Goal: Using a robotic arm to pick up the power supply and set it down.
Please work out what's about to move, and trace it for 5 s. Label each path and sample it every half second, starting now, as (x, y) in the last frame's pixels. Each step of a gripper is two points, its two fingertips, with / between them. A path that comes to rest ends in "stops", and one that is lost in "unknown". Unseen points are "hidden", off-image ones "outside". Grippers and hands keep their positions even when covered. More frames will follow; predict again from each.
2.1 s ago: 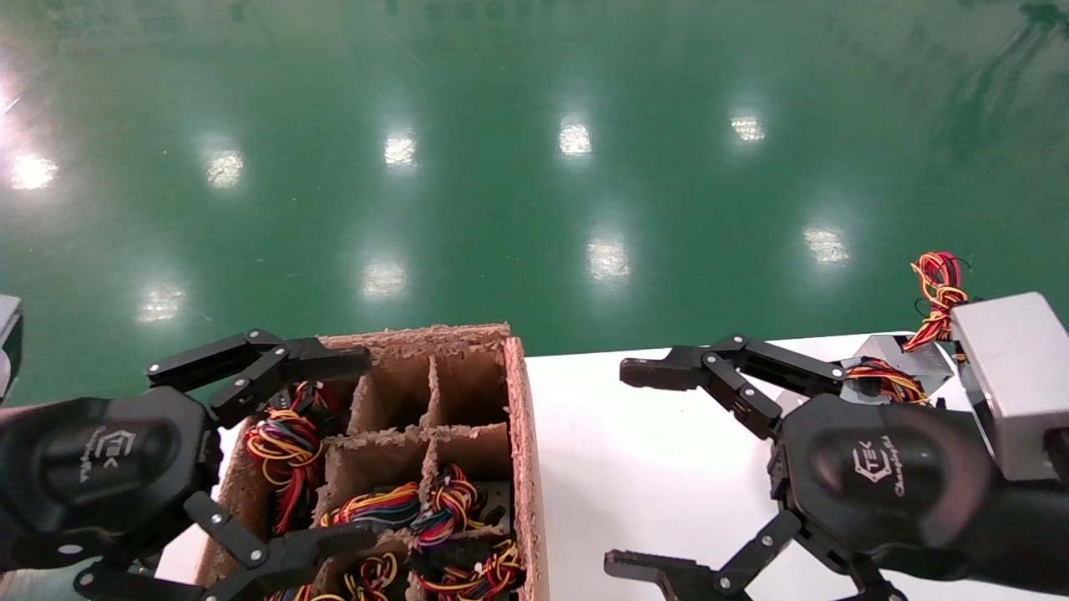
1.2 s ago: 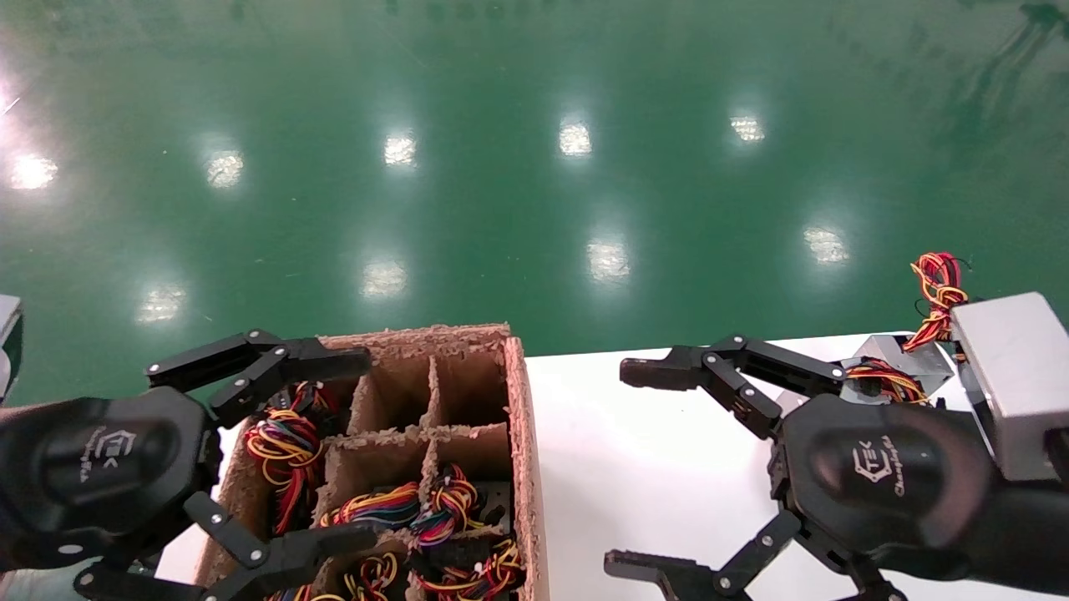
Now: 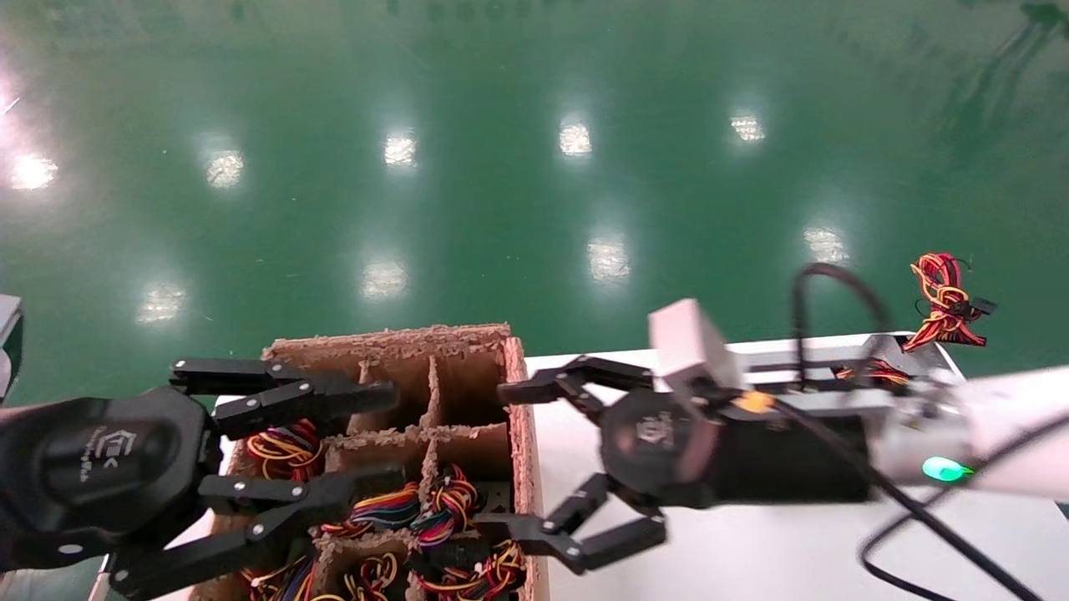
grey power supply with coloured cables: (371, 516) (371, 516) (371, 516) (371, 516) (371, 516) (371, 518) (370, 515) (372, 487) (372, 406) (368, 297) (451, 204)
robot's left gripper: (344, 459)/(344, 382) (352, 430)/(352, 406) (353, 421)/(353, 414) stops
robot's right gripper: (503, 537)/(514, 429) (417, 552)/(427, 450) (388, 561)/(396, 464) (376, 588)/(380, 493) (371, 581)/(372, 512) (382, 572)/(382, 545) (375, 536)/(375, 527) (360, 455)/(362, 447) (343, 312)/(346, 306) (317, 111)/(321, 106) outside

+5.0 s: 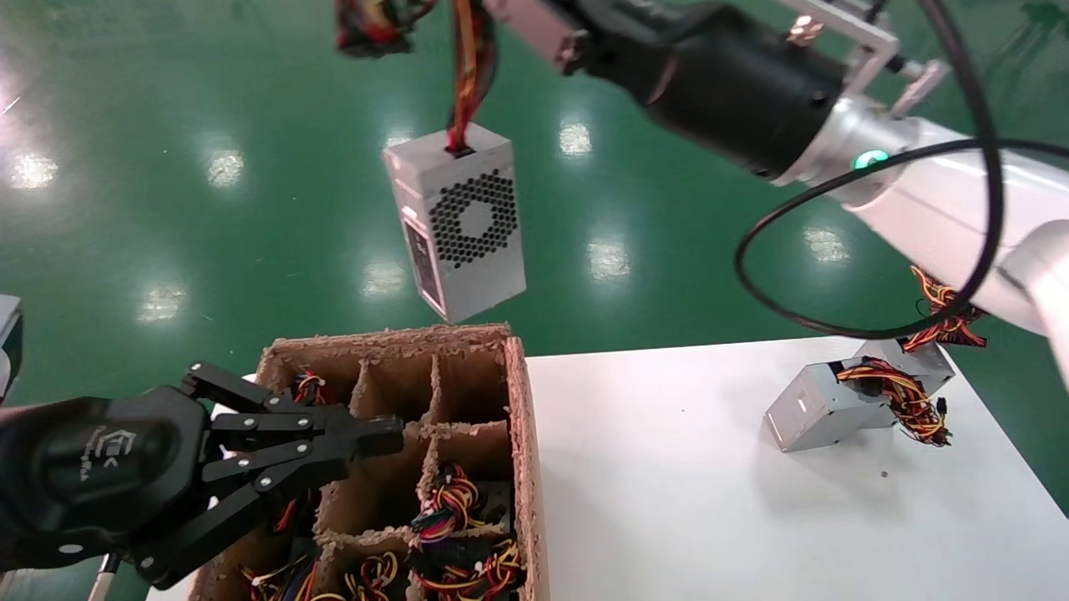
grey power supply with coloured cables: (451, 204) (623, 202) (709, 278) (709, 315) (748, 313) (790, 313) (806, 316) (806, 327) (804, 338) (812, 341) (815, 342)
robot's right gripper: outside (620, 32)/(623, 29) (707, 143)/(710, 142) (732, 187)/(735, 187) (771, 196)/(774, 196) (810, 208)/(814, 208) (834, 209)/(838, 210) (836, 224)/(840, 224) (837, 245)/(841, 245) (847, 245)/(851, 245) (832, 264)/(836, 264)

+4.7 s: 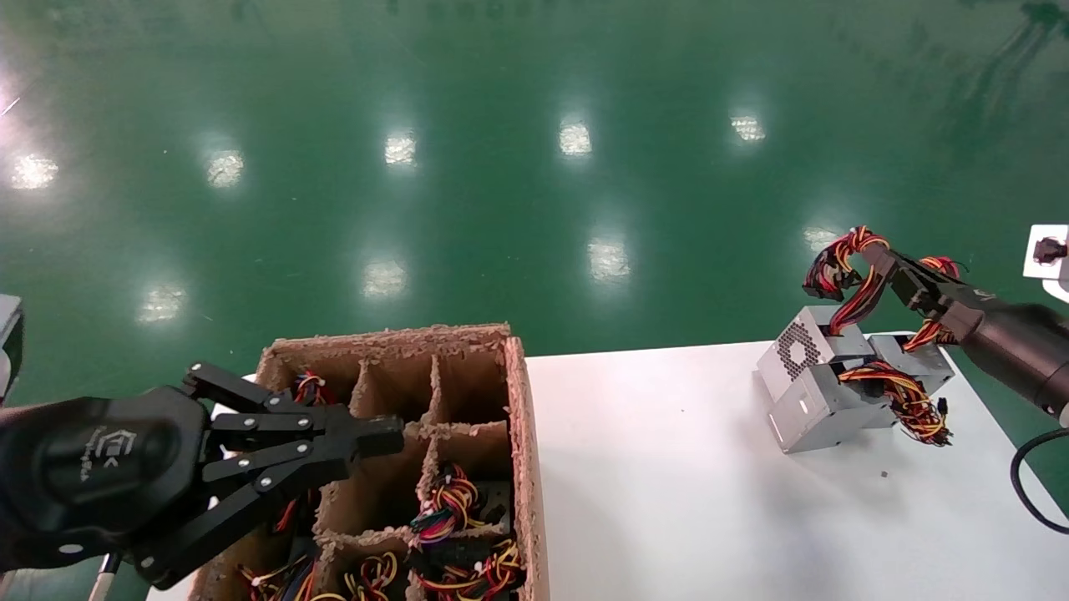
robot's left gripper: (353, 421)/(353, 414) (353, 421)/(353, 414) (353, 421)/(353, 414) (353, 421)/(353, 414) (353, 421)/(353, 414) (353, 421)/(353, 414) (353, 421)/(353, 414) (353, 425)/(352, 411) (348, 447)/(348, 392) (332, 482)/(334, 367) (322, 497)/(325, 358)
robot's right gripper: (843, 253)/(846, 253) (829, 267)/(832, 267) (828, 262)/(833, 262) (826, 255)/(839, 255) (820, 245)/(853, 243) (792, 228)/(832, 217) (737, 238)/(772, 210) (685, 298)/(712, 239) (639, 446)/(653, 333) outside/(619, 451) outside/(621, 445)

